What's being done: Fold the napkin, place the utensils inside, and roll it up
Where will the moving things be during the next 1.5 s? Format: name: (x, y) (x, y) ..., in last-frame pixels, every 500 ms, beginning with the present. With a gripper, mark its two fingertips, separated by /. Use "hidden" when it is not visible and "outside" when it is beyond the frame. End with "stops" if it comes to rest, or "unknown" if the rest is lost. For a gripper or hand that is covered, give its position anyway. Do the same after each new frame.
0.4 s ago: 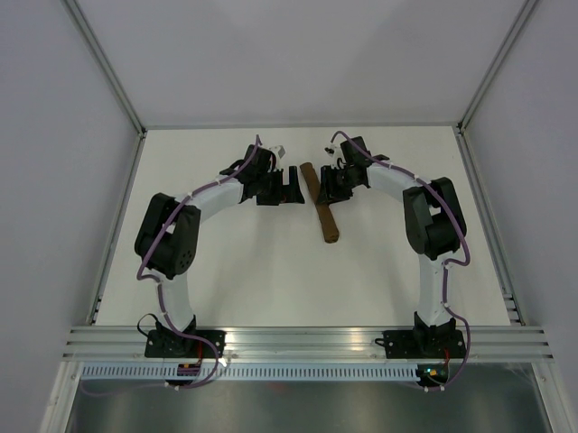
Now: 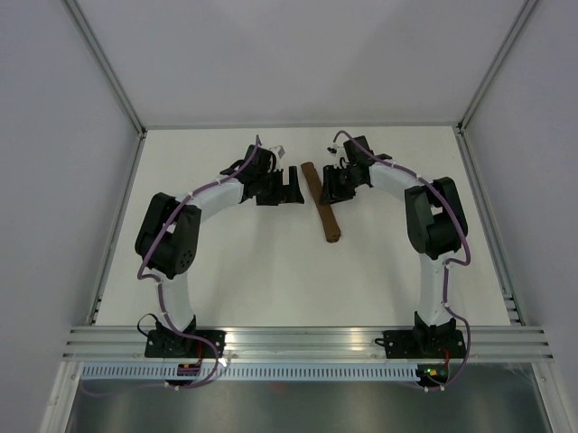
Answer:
robot's left gripper: (279, 204)/(303, 202) (280, 202)/(303, 200) (280, 201)/(304, 199) (272, 180)/(297, 179)
robot's right gripper: (321, 202)/(330, 202) (318, 200)/(327, 199) (318, 199)/(327, 198) (356, 163)/(369, 161)

